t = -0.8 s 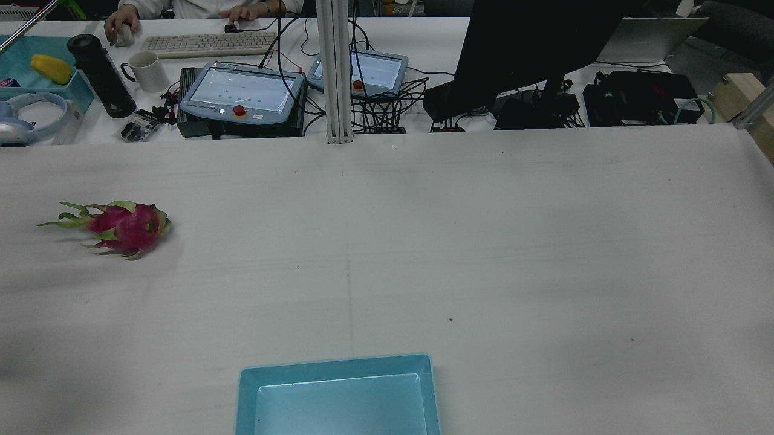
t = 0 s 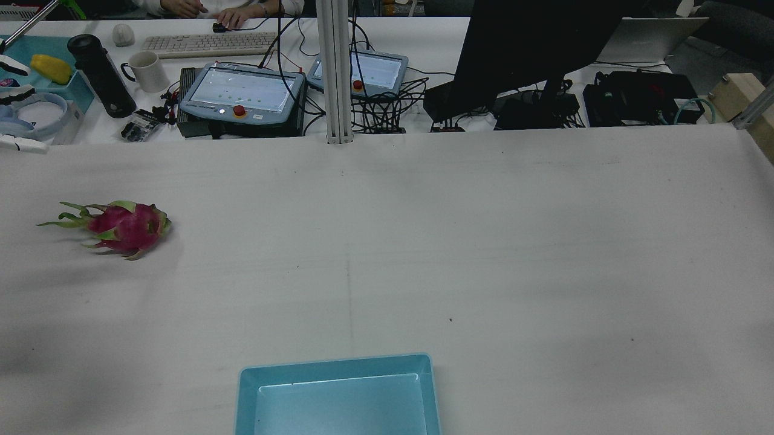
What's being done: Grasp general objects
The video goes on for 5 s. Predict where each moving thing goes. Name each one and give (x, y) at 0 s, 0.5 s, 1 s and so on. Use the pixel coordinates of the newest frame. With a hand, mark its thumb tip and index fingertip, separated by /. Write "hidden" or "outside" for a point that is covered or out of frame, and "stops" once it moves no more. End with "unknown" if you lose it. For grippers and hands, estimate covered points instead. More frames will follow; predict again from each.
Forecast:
five-fingered robot hand: (46, 149)/(35, 91) (55, 159)/(48, 86) (79, 199)/(79, 120) (123, 226)/(130, 154) (143, 227)/(151, 160) (129, 240)/(140, 173) (105, 258)/(122, 189) (103, 262)/(118, 194) (102, 265)/(114, 199) stops

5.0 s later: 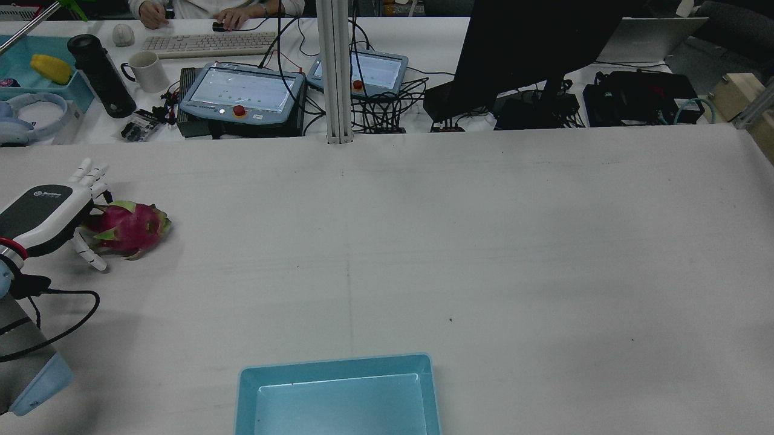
pink dragon fruit: (123, 228) (124, 228) (133, 231) (139, 231) (129, 218) (118, 204) (130, 202) (141, 200) (196, 231) (301, 297) (351, 343)
five-fingered robot hand: (105, 268)/(111, 203) (109, 272)/(115, 204) (125, 275)/(129, 207) (140, 270)/(138, 208) (138, 250)/(128, 197) (123, 237)/(117, 180) (126, 241)/(132, 172) (129, 245)/(146, 165) (175, 278)/(204, 189) (274, 346)/(310, 247) (319, 390)/(360, 291)

